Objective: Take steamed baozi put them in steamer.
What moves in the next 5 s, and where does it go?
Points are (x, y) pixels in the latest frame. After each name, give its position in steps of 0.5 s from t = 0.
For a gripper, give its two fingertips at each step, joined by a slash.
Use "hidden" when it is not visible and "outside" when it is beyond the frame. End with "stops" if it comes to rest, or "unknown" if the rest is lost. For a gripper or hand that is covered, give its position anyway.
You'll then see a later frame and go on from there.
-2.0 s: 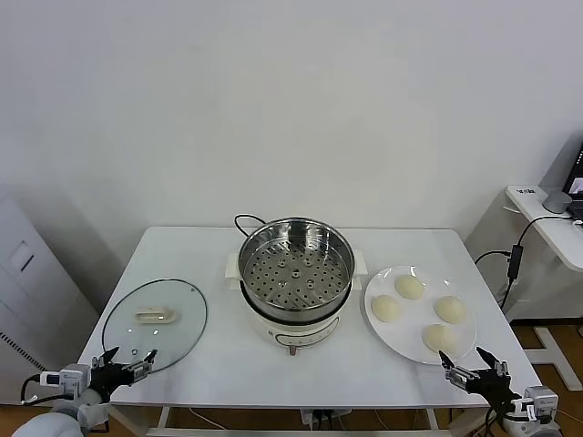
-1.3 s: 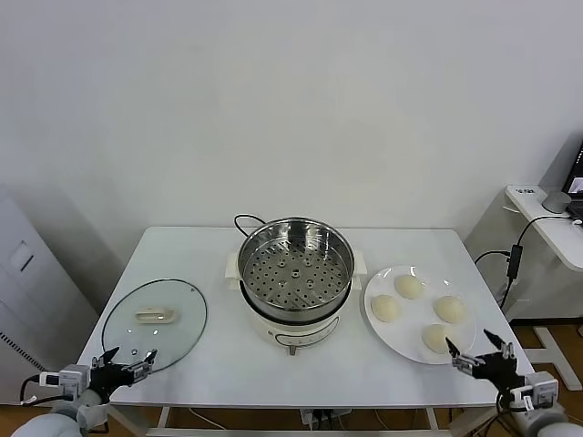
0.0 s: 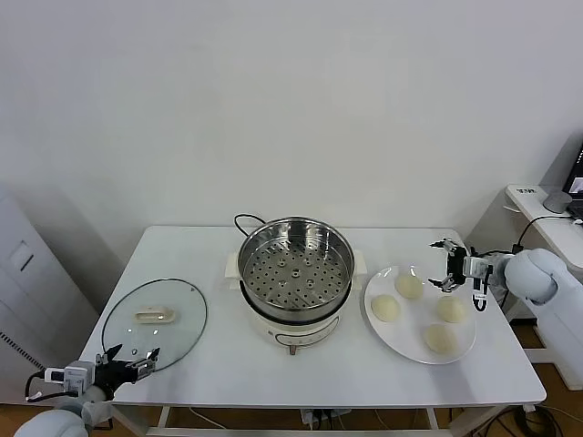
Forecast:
white baozi: (409, 286) (409, 286) (409, 286) (409, 286) (407, 285) (410, 270) (383, 228) (331, 209) (304, 224) (296, 243) (297, 251)
robot's right gripper: (432, 250)/(431, 282) (417, 257)/(423, 287) (410, 267)/(420, 296) (407, 274)/(415, 298) (406, 278)/(411, 295) (408, 258)/(414, 275) (366, 212)/(378, 229) (311, 207)/(328, 219) (290, 229)/(309, 234) (290, 249)/(309, 253) (284, 251)/(312, 256)

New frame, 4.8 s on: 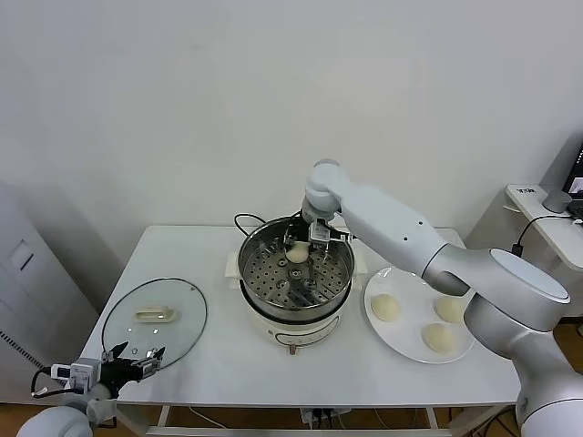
white baozi: (385, 308) (385, 308) (385, 308) (385, 308) (385, 308) (385, 308) (384, 307) (383, 306) (390, 286) (382, 251) (336, 233)
robot's right gripper: (288, 252)/(309, 256) (288, 241)/(319, 248) (331, 225)/(362, 239) (381, 237)/(404, 263) (395, 265)/(410, 294) (390, 289)/(403, 318) (385, 296)/(395, 322) (383, 300)/(388, 316) (394, 277)/(400, 292) (382, 237)/(387, 254) (329, 226)/(330, 243)

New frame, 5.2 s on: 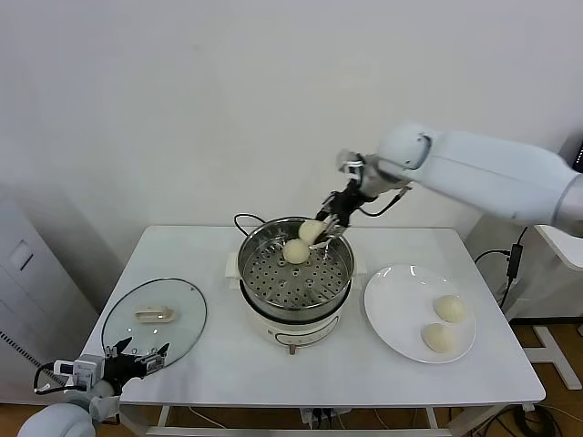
white baozi: (312, 231) (284, 249) (271, 261) (269, 268) stops
white baozi: (439, 338) (439, 338) (439, 338) (439, 338) (439, 338) (439, 338) (439, 338) (439, 338) (439, 338) (438, 337) (412, 313)
robot's right gripper: (308, 232)/(308, 249) (282, 250)/(280, 267) (275, 263)/(273, 279) (278, 254)/(273, 282) (327, 232)/(328, 262) (403, 249)/(412, 280) (432, 281)/(446, 313) (438, 306)/(454, 338) (437, 321)/(453, 352) (436, 330)/(444, 347) (433, 313)/(441, 329)

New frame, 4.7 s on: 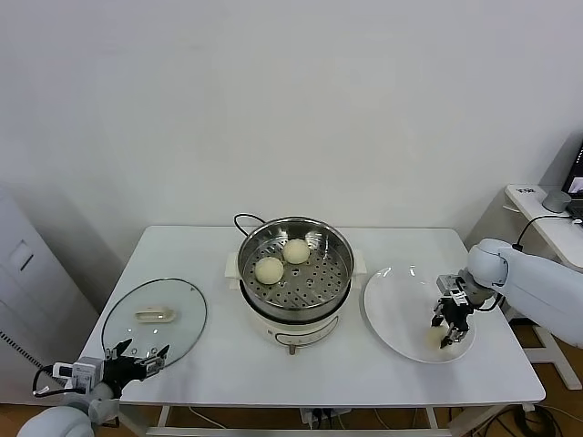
white baozi: (438, 337) (395, 297) (352, 257) (315, 255) (299, 278) (297, 292) stops
robot's right gripper: (436, 332)/(443, 347) (421, 283)/(429, 299) (351, 234)/(362, 249) (300, 255)/(317, 265) (291, 281)/(309, 284) (289, 297)/(307, 297) (281, 292)/(315, 293) (313, 244)/(347, 254) (394, 228)/(421, 253) (441, 253)/(460, 282) (449, 277)/(465, 306)

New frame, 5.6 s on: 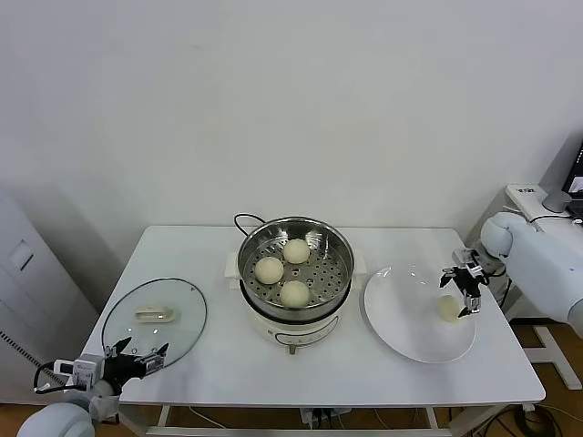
white baozi: (450, 309) (450, 308) (451, 299) (418, 273) (378, 244) (353, 247) (331, 259) (326, 268) stops
robot's left gripper: (130, 341)/(165, 345) (129, 343)/(165, 347) (127, 344)/(163, 348) (128, 344)/(163, 348) (129, 344)/(164, 348) (128, 343)/(164, 347) (128, 342)/(164, 347) (127, 342)/(163, 346) (126, 342)/(162, 347) (124, 337)/(160, 341) (123, 330)/(160, 333)
robot's right gripper: (445, 290)/(460, 318) (447, 301)/(458, 320) (450, 298)/(458, 312) (422, 252)/(428, 267) (380, 233)/(383, 249) (347, 236)/(348, 252) (332, 254)/(333, 269) (330, 260)/(331, 281) (334, 237)/(332, 265) (346, 195)/(332, 218) (385, 186)/(360, 199)

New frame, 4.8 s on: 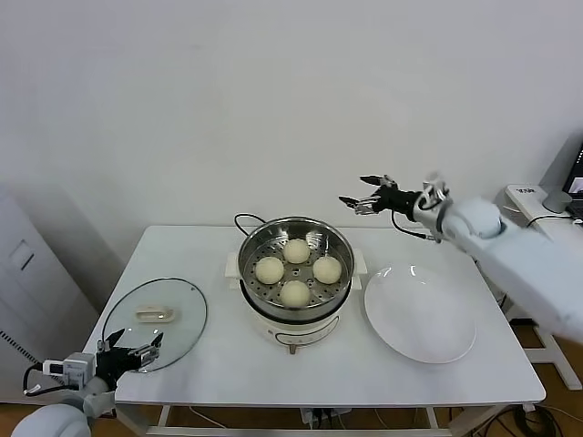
glass lid with cream handle: (155, 325) (155, 325) (155, 325) (155, 325) (155, 324) (155, 323) (156, 322) (151, 314) (145, 288) (167, 265) (184, 251)
robot's left gripper: (123, 333)/(160, 336) (118, 326)/(156, 331) (95, 315)/(129, 332) (125, 305)/(142, 326) (139, 303)/(148, 324) (143, 295)/(150, 316) (147, 294)/(152, 307) (148, 295)/(149, 297) (138, 268)/(139, 269) (151, 235)/(152, 236) (193, 224)/(194, 225)
robot's right gripper: (366, 181)/(345, 198) (417, 214)/(389, 220) (456, 264)/(425, 264) (463, 290)/(432, 289) (456, 296)/(425, 295) (456, 297)/(425, 297) (456, 297)/(425, 296) (459, 295)/(428, 294) (457, 291)/(426, 290) (453, 285)/(422, 285) (453, 286)/(422, 286)

